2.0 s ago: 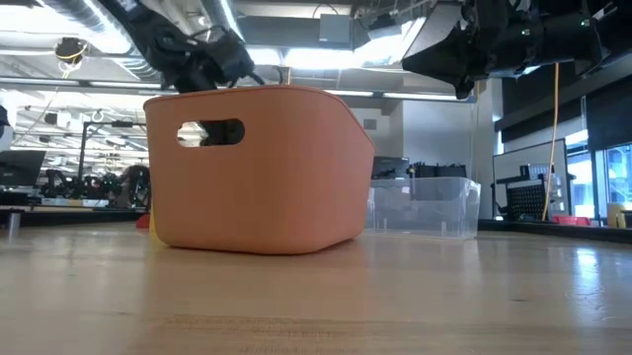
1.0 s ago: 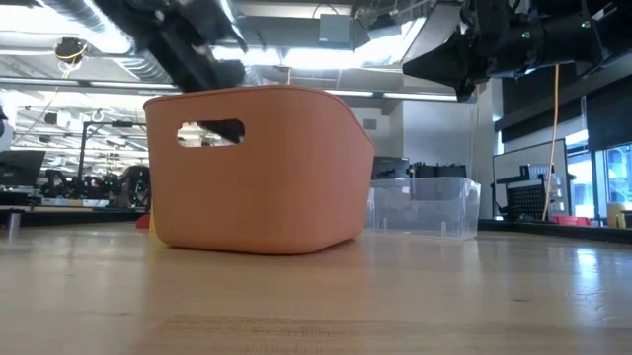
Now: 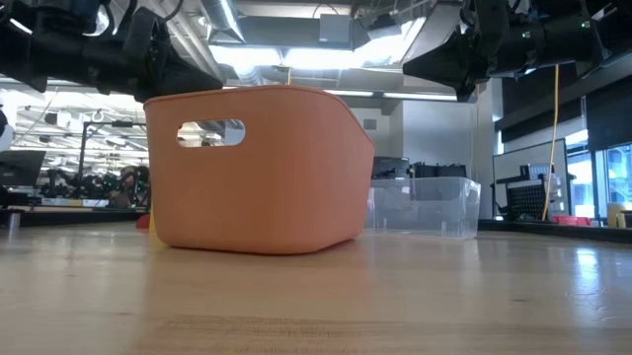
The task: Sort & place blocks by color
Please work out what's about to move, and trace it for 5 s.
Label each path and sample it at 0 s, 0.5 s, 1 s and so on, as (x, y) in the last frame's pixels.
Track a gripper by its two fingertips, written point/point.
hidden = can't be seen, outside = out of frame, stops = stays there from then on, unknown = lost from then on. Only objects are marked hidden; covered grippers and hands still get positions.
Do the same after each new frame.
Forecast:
yellow rectangular block: (181, 223) (181, 223) (181, 223) (181, 223) (181, 223) (181, 223) (181, 223) (181, 223) (100, 220) (78, 220) (90, 204)
robot's left gripper: (221, 97)/(222, 85) (221, 98)/(222, 86) (222, 97)/(222, 84) (222, 94)/(222, 82) (203, 131)/(204, 125) (191, 153)/(195, 145) (181, 166)/(196, 157) (168, 189)/(190, 183) (162, 204)/(183, 197) (117, 183)/(136, 180) (82, 206)/(101, 208)

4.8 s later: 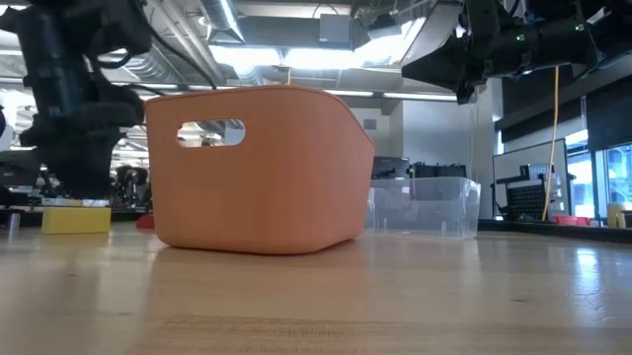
yellow rectangular block: (76, 220) (110, 180) (144, 141) (180, 109) (220, 89) (260, 68) hidden hidden hidden hidden hidden
robot's left gripper: (87, 195)/(106, 193) (80, 226)/(99, 232) (86, 202)/(87, 203) (217, 63)/(218, 63) (255, 42)/(255, 41) (259, 63)/(259, 62) (298, 147)/(298, 147) (296, 158)/(297, 156) (295, 157)/(300, 152) (259, 66)/(261, 56) (218, 52)/(214, 38)

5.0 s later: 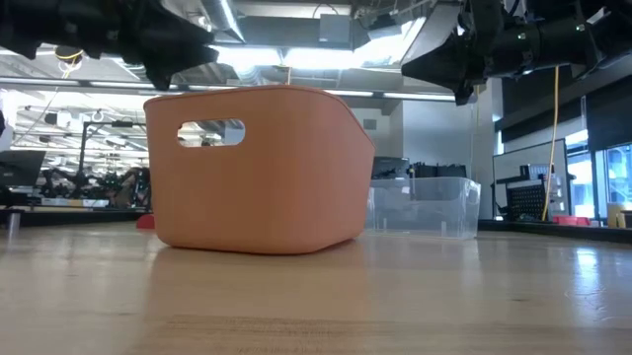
flat yellow block: hidden hidden hidden hidden hidden hidden hidden hidden hidden (539, 136) (418, 59)
robot's left gripper: (218, 52)/(214, 38) (217, 51)/(217, 50) (218, 51)/(218, 51) (218, 51)/(218, 51) (218, 52)/(218, 52) (219, 56)/(219, 56) (219, 57)/(219, 57) (218, 61)/(218, 61) (218, 61)/(218, 61) (218, 63)/(218, 63) (218, 68)/(219, 60)
robot's right gripper: (402, 70)/(402, 70) (402, 70)/(402, 70) (402, 73)/(402, 74) (416, 34)/(403, 64) outside/(481, 48) outside outside outside outside (520, 133)/(512, 142) (405, 50)/(401, 63)

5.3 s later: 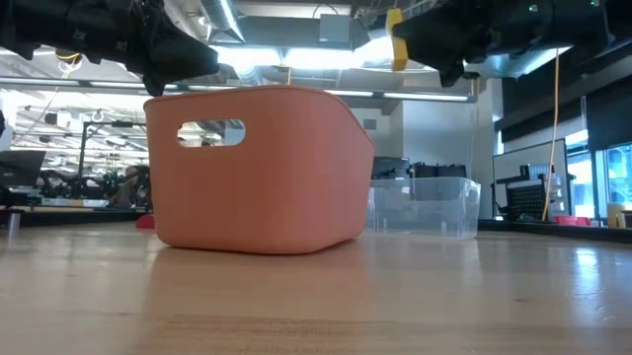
flat yellow block: (397, 39) (394, 34) (393, 29) (393, 29) (390, 34) (391, 29) (390, 28) (390, 28) hidden hidden hidden
robot's left gripper: (219, 65)/(218, 56) (219, 65)/(219, 57) (219, 62)/(217, 53) (217, 56)/(214, 45) (218, 52)/(215, 41) (217, 48)/(213, 37) (219, 40)/(216, 28) (220, 40)/(217, 28) (219, 34)/(216, 23) stops
robot's right gripper: (392, 34)/(390, 46) (390, 27)/(387, 39) (390, 23)/(387, 35) (390, 23)/(387, 35) (387, 28)/(385, 40) (387, 25)/(385, 37) (386, 21)/(385, 33) (386, 24)/(385, 35) (348, 33)/(348, 45) (297, 103)/(301, 107) (302, 121)/(305, 126)

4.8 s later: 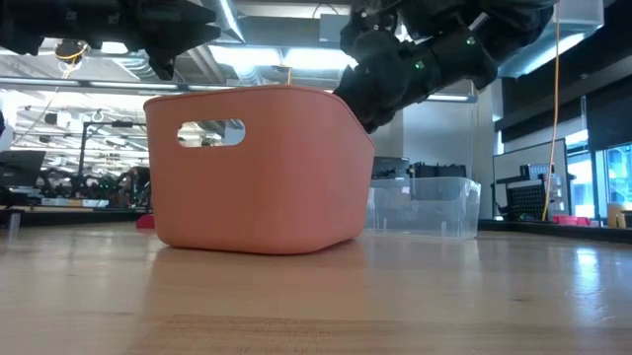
robot's left gripper: (219, 29)/(215, 17) (219, 31)/(216, 19) (219, 31)/(215, 20) (219, 31)/(215, 19) (218, 35)/(215, 24) outside outside outside outside outside outside
robot's right gripper: (303, 122)/(305, 127) (303, 122)/(306, 129) (314, 71)/(318, 92) (406, 10)/(399, 42) (408, 8)/(401, 40) (408, 10)/(401, 42) (407, 11)/(400, 43) (407, 13)/(400, 45) stops

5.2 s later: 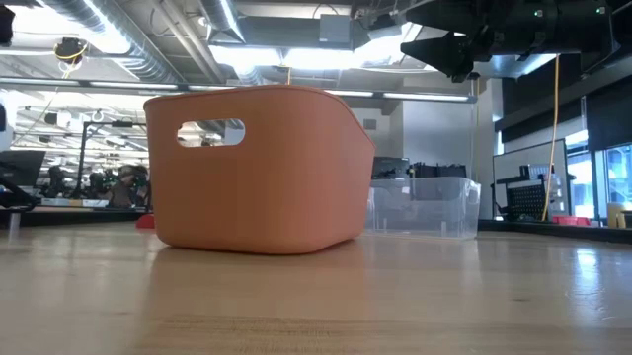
flat yellow block: hidden (116, 6) (208, 26) (250, 38) (258, 46) hidden hidden hidden hidden hidden hidden
robot's left gripper: outside outside (257, 5)/outside (256, 20)/(253, 7) (259, 27)/(257, 14) (314, 106)/(315, 99) (315, 163)/(318, 161) (313, 165)/(317, 162) (287, 78)/(287, 59) (228, 46)/(218, 22) (219, 42)/(208, 18)
robot's right gripper: (405, 17)/(401, 47) (405, 19)/(401, 49) (405, 24)/(401, 53) (403, 30)/(400, 59) (403, 31)/(400, 60) (403, 34)/(400, 63) stops

